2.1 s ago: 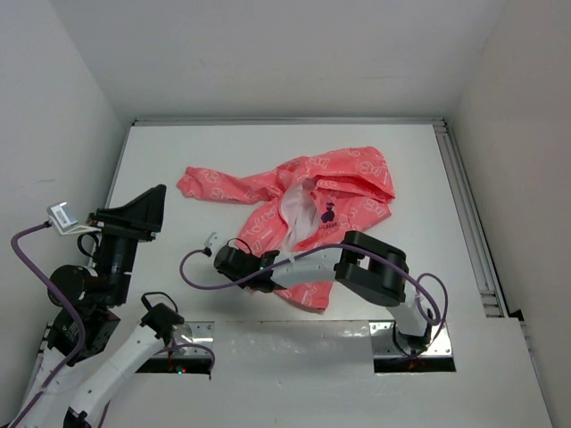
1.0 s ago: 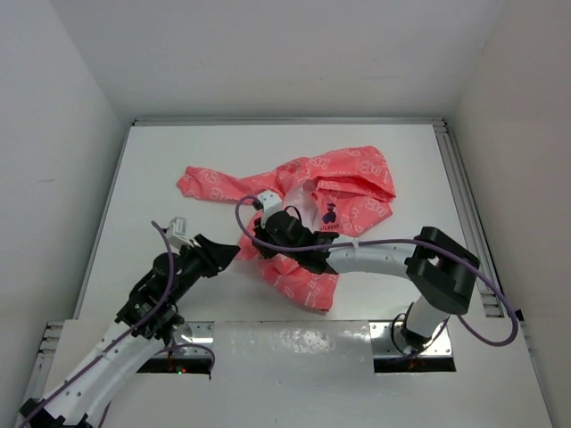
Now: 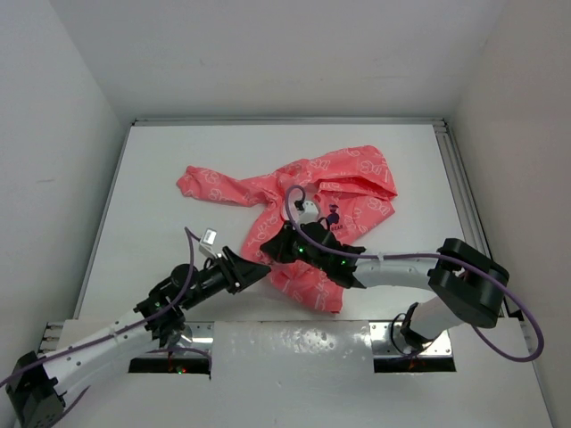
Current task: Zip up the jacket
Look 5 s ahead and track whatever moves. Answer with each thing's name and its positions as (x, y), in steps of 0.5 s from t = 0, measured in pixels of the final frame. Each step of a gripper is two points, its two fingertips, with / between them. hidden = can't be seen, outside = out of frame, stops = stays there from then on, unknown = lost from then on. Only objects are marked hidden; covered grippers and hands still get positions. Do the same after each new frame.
robot's left gripper: (264, 270)/(268, 265) (265, 265)/(269, 261) (270, 260)/(273, 257) (274, 258)/(275, 256) (275, 261)/(277, 259) (275, 261)/(277, 260) (274, 258)/(276, 257) (276, 260)/(277, 259) (276, 260)/(276, 260) (261, 266)/(261, 266) (259, 270)/(259, 270)
robot's right gripper: (263, 245)/(263, 245) (268, 246)/(268, 246) (269, 248)/(269, 248) (269, 250)/(269, 250) (269, 246)/(269, 246) (268, 245)/(268, 245) (272, 249)/(272, 249) (271, 249)/(271, 249) (270, 250)/(274, 251) (276, 271)/(276, 271) (270, 290)/(276, 288)

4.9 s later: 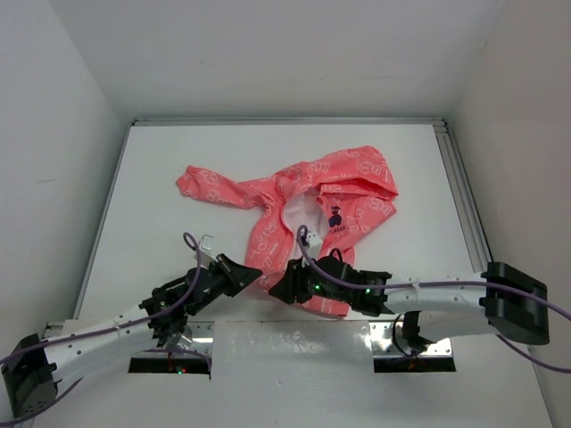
robot's right gripper: (271, 290)/(276, 287) (266, 292)/(273, 291) (264, 290)/(270, 289) (263, 287)/(268, 287) (265, 285)/(269, 285) (261, 288)/(266, 287) (259, 285)/(262, 285) (261, 284)/(262, 284) (261, 282)/(261, 282) (262, 284)/(262, 284) (277, 274)/(277, 274)

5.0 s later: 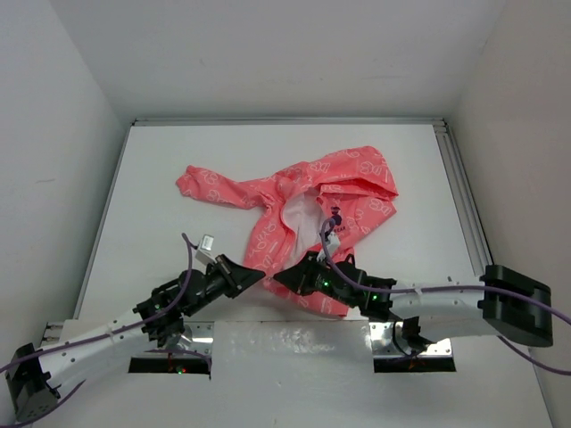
pink patterned jacket: (308, 218) (305, 220) (305, 220) (305, 220) (305, 220) (305, 220) (305, 220) (304, 221) (304, 223) (291, 238) (316, 223)
robot's left gripper: (262, 271)/(262, 271) (254, 278)/(254, 278) (256, 276)/(256, 276) (258, 276)/(258, 276) (258, 276)/(258, 276) (258, 276)/(258, 276) (257, 276)/(257, 276) (256, 277)/(256, 277) (251, 274)/(251, 274) (225, 254)/(225, 254) (174, 230)/(174, 230)
robot's right gripper: (276, 274)/(276, 274) (286, 265)/(286, 265) (264, 294)/(270, 291) (260, 290)/(266, 288) (259, 287)/(268, 285) (259, 287)/(266, 285) (266, 285)/(269, 284) (273, 284)/(275, 283) (284, 274)/(287, 273) (331, 227)/(334, 227) (381, 170)/(384, 171)

